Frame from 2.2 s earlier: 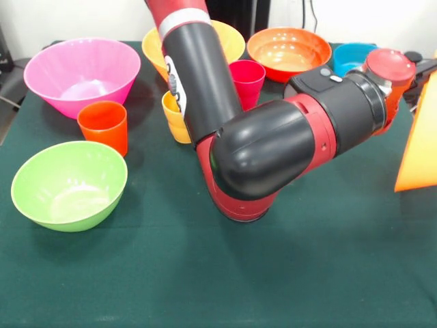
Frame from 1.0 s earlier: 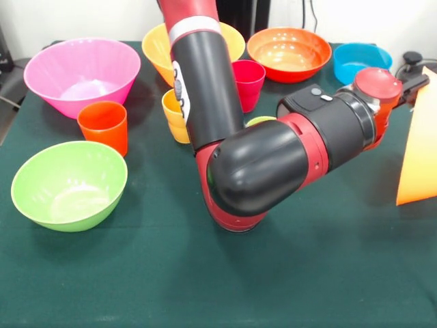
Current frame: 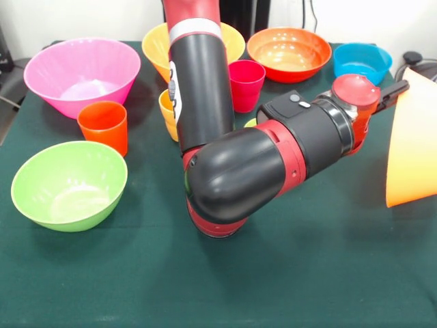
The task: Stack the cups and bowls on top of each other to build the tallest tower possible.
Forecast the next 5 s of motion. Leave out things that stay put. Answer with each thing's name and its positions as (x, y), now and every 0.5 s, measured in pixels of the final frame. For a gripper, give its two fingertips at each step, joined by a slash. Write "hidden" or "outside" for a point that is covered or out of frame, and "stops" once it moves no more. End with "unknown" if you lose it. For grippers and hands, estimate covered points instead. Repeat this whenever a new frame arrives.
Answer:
large orange bowl: (421, 137) (421, 137) (418, 137) (410, 134) (407, 133) (406, 133) (404, 133) (394, 131) (386, 130) (383, 130) (375, 129)
gripper: (407, 88)/(407, 88) (407, 88)/(407, 88) (405, 86)/(405, 86) (398, 82)/(398, 82) (395, 82)/(395, 82) (395, 83)/(395, 83) (394, 82)/(394, 82) (382, 79)/(382, 79) (369, 79)/(369, 79) (367, 79)/(367, 79) (349, 81)/(349, 81)

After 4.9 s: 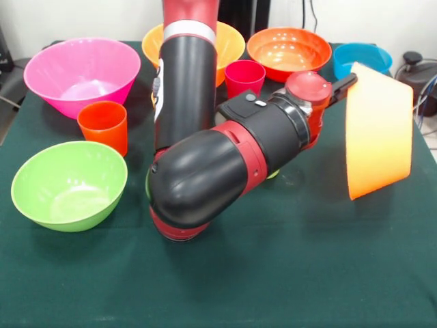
large orange bowl: (378, 129) (365, 128) (349, 133) (336, 127) (333, 125) (330, 124) (324, 130) (318, 131) (315, 133) (312, 134) (312, 136)
gripper: (354, 81)/(354, 81) (332, 85)/(332, 85) (334, 80)/(329, 102) (339, 79)/(335, 104) (341, 81)/(336, 106) (342, 86)/(336, 110) (338, 114)/(326, 134) (330, 119)/(317, 141) (325, 121)/(310, 143) (320, 119)/(305, 141) (321, 123)/(306, 146)

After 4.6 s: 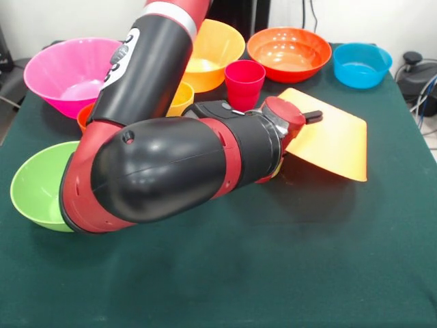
large orange bowl: (311, 134) (312, 137) (310, 135) (305, 134) (302, 137) (298, 137) (290, 148) (277, 171) (263, 178) (258, 172) (250, 160)
light green cup: (266, 147) (266, 147) (266, 147) (266, 147) (266, 147) (266, 147) (266, 147) hidden (201, 202) (157, 194) (149, 192)
gripper: (320, 119)/(305, 142) (321, 125)/(306, 148) (317, 128)/(311, 138) (312, 127)/(308, 135) (313, 120)/(300, 143) (306, 118)/(293, 141) (310, 142)/(295, 165) (313, 195)/(291, 218) (296, 204)/(272, 227) (296, 197)/(273, 219) (291, 182)/(270, 203)

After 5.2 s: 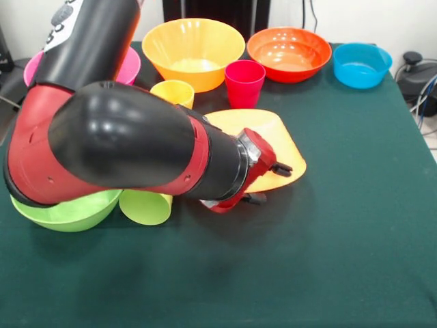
large orange bowl: (246, 153) (245, 139) (246, 130) (250, 134) (240, 150) (233, 160) stops
gripper: (288, 177)/(268, 197) (291, 166)/(274, 185) (289, 174)/(289, 174) (293, 170)/(293, 170) (296, 155)/(281, 176) (299, 157)/(283, 178) (297, 193)/(275, 216) (294, 102)/(263, 128) outside outside outside

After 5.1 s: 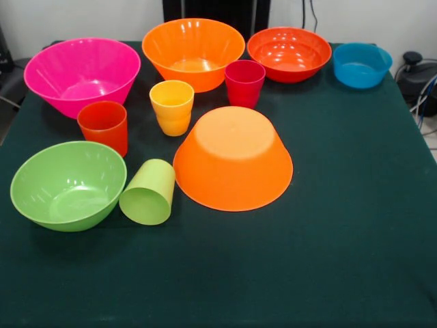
gripper: outside outside outside outside (245, 5)/outside (227, 25)/(202, 17) (210, 46)/(187, 37) (204, 65)/(184, 56) (202, 61)/(183, 50) (206, 56)/(189, 45) (217, 58)/(202, 46)

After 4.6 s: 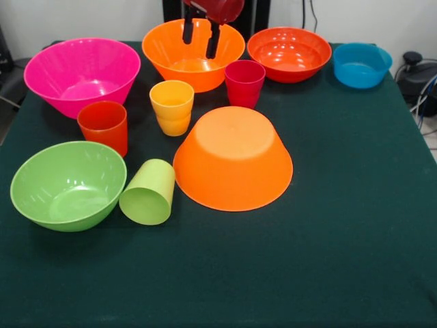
gripper: (208, 56)/(191, 44) (217, 60)/(202, 48) (212, 68)/(198, 56) (203, 68)/(190, 55) (202, 68)/(189, 55) (198, 74)/(185, 61) (197, 81)/(184, 68) (197, 82)/(185, 69) (184, 73)/(172, 60) (176, 66)/(165, 53) (201, 52)/(188, 39)

